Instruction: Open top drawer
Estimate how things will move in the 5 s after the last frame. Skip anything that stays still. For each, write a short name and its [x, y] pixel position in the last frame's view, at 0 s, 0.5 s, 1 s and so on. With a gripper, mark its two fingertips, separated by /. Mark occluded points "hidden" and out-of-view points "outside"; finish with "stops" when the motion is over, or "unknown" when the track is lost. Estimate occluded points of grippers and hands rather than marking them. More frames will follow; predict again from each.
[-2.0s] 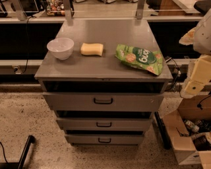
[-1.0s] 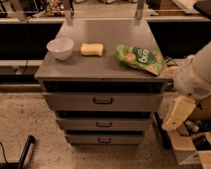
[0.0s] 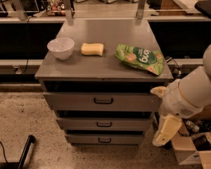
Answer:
robot gripper: [151, 91]/[154, 144] [147, 89]/[148, 141] [145, 91]/[144, 141] [145, 91]/[142, 138] [148, 84]/[141, 128] [146, 83]/[140, 125] [144, 83]/[138, 125] [139, 92]/[135, 125] [139, 87]/[135, 119] [137, 89]/[133, 115] [136, 90]/[133, 113]

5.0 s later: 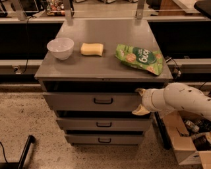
gray top drawer: [103, 98] [103, 98] [103, 98] [103, 98] [103, 98] [103, 98] [103, 98] [103, 99] [103, 102] [103, 105] [103, 104]
robot gripper: [136, 90]/[133, 113] [135, 94]/[133, 114] [134, 105]/[134, 114] [136, 98]/[135, 123] [137, 84]/[135, 126] [137, 85]/[134, 123] [135, 88]/[132, 121] [132, 93]/[130, 113] [131, 99]/[131, 108] [132, 106]/[132, 115] [133, 100]/[133, 119]

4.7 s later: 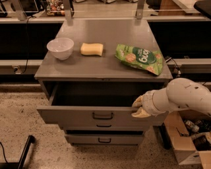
gray top drawer: [103, 105] [103, 103] [103, 102] [103, 102] [103, 102] [103, 103] [103, 107] [103, 112] stops
robot gripper: [132, 106]/[132, 115] [133, 97]/[134, 121] [135, 87]/[136, 128] [134, 87]/[136, 128] [132, 94]/[135, 124] [132, 100]/[133, 117] [133, 110]/[134, 119] [132, 113]/[135, 126] [130, 98]/[138, 134] [130, 88]/[141, 139] [131, 89]/[140, 132]

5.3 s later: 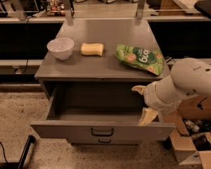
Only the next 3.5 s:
gray top drawer: [103, 112] [103, 112] [103, 112] [103, 113] [103, 114] [102, 117] [102, 119] [102, 119]
robot gripper: [132, 89]/[138, 125] [129, 100]/[131, 114] [126, 109]/[127, 114] [123, 117]/[124, 120] [122, 121]/[123, 124] [123, 126]/[125, 129] [125, 127]/[127, 130] [129, 119]/[130, 121]

